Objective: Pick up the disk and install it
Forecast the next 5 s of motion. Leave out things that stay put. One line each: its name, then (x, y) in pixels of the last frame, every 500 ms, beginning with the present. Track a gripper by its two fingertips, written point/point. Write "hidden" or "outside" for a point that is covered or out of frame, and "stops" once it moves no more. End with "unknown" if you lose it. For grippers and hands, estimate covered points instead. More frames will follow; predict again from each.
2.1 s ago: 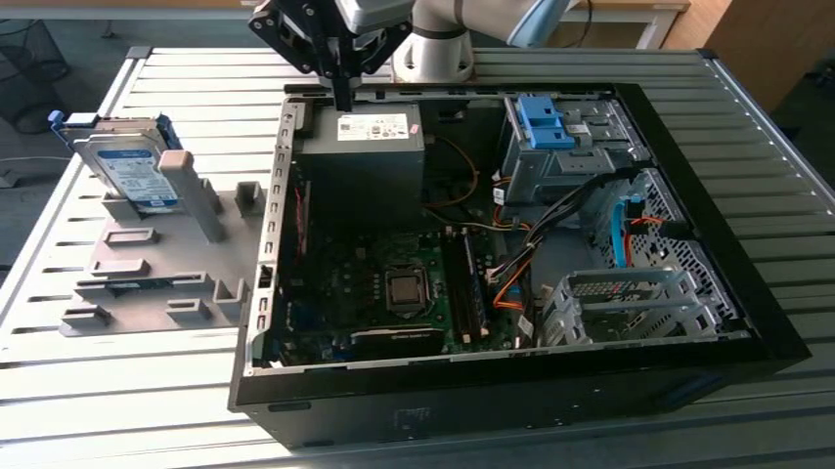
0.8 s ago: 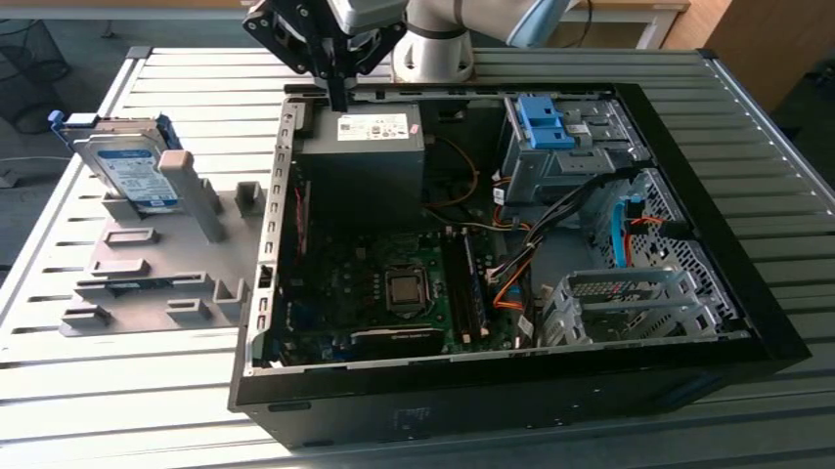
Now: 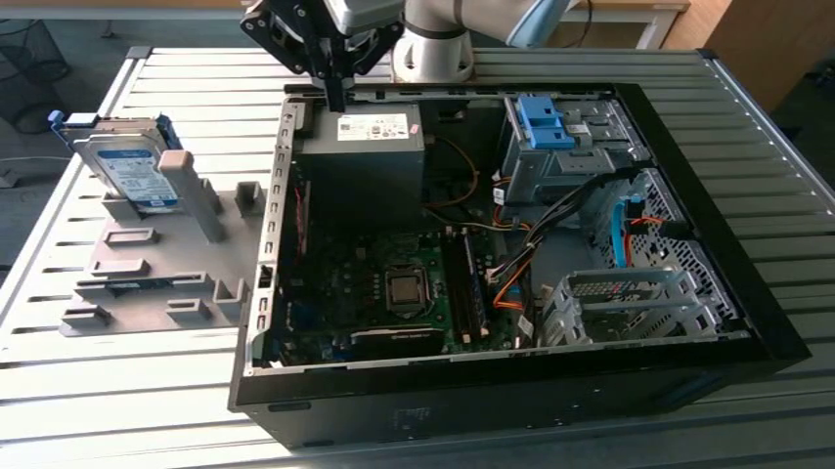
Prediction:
gripper: (348, 110)/(347, 110) (346, 110)/(345, 110) (343, 111)/(342, 111) (339, 111)/(338, 111) (336, 111)/(335, 111) (333, 111)/(332, 111) (330, 112)/(330, 112) (328, 112)/(327, 112) (326, 113)/(325, 113) stops

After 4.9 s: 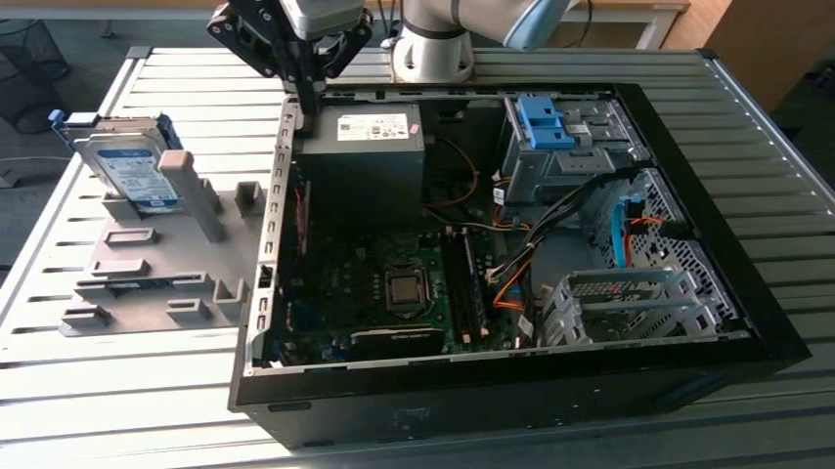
gripper: (322, 113)/(321, 113) (320, 113)/(319, 113) (318, 114)/(318, 114) (317, 114)/(316, 114) (315, 114)/(315, 114) (314, 115)/(313, 115) (312, 115)/(312, 115) (310, 115)/(309, 115) (307, 115)/(306, 115) (304, 116)/(303, 116) (296, 116)/(296, 116)

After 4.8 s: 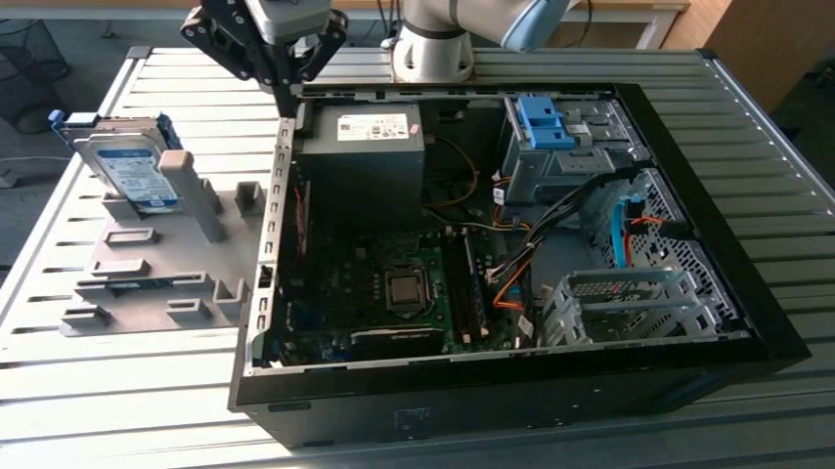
gripper: (301, 116)/(300, 116) (289, 115)/(288, 115) (282, 112)/(281, 112) (276, 110)/(275, 110) (267, 109)/(267, 109) (261, 108)/(261, 108) (261, 108)/(260, 108) (260, 108)/(260, 108) (256, 108)/(256, 108) (248, 107)/(248, 107) (236, 107)/(236, 107)

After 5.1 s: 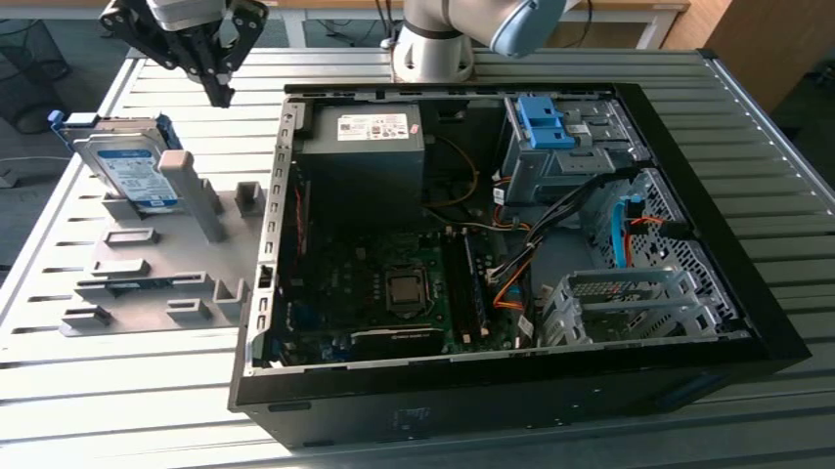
gripper: (234, 106)/(233, 106) (227, 106)/(226, 106) (227, 106)/(226, 106) (227, 106)/(226, 106) (225, 106)/(224, 106) (219, 107)/(218, 107) (212, 106)/(211, 106) (205, 105)/(205, 105) (199, 104)/(198, 104) (192, 104)/(192, 104) (183, 104)/(183, 104)

